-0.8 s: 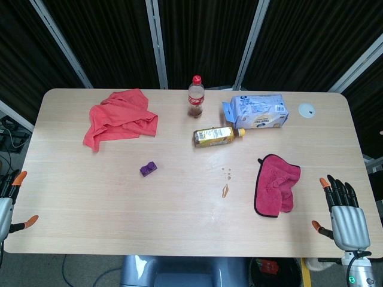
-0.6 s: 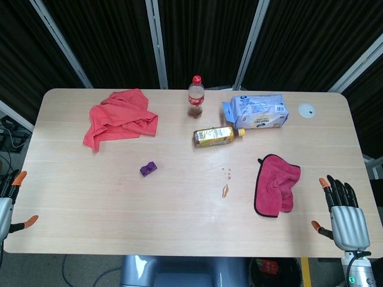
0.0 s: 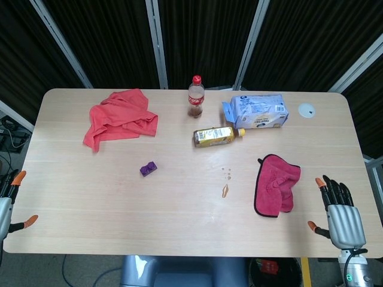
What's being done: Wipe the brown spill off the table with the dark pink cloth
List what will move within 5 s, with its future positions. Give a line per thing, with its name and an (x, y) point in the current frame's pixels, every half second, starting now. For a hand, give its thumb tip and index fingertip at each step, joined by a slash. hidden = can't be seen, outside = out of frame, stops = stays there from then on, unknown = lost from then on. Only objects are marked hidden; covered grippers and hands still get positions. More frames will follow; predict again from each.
dark pink cloth with black trim: (276, 185) (276, 185) (276, 185) (276, 185) (273, 188) (255, 187) (229, 192) (216, 195) (231, 183) (243, 177) (222, 190)
right robot hand: (308, 222)/(316, 178) (293, 210)/(299, 173) (290, 202)/(294, 167) (284, 194)/(288, 168) (277, 190)/(280, 178) (256, 189)/(259, 179) (227, 193)/(230, 185) (218, 194)/(220, 186) (239, 179)/(242, 173) (250, 175)/(253, 170) (224, 189)/(227, 183)

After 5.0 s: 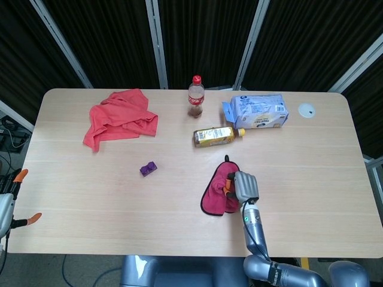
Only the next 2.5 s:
dark pink cloth with black trim: (222, 190) (242, 176) (267, 166) (274, 168) (271, 172) (271, 172)
right robot hand: (224, 189)/(227, 183) (248, 174)/(252, 168) (274, 164)/(279, 160) (283, 171)/(290, 149) (294, 193)/(300, 156) (308, 210)/(311, 170)

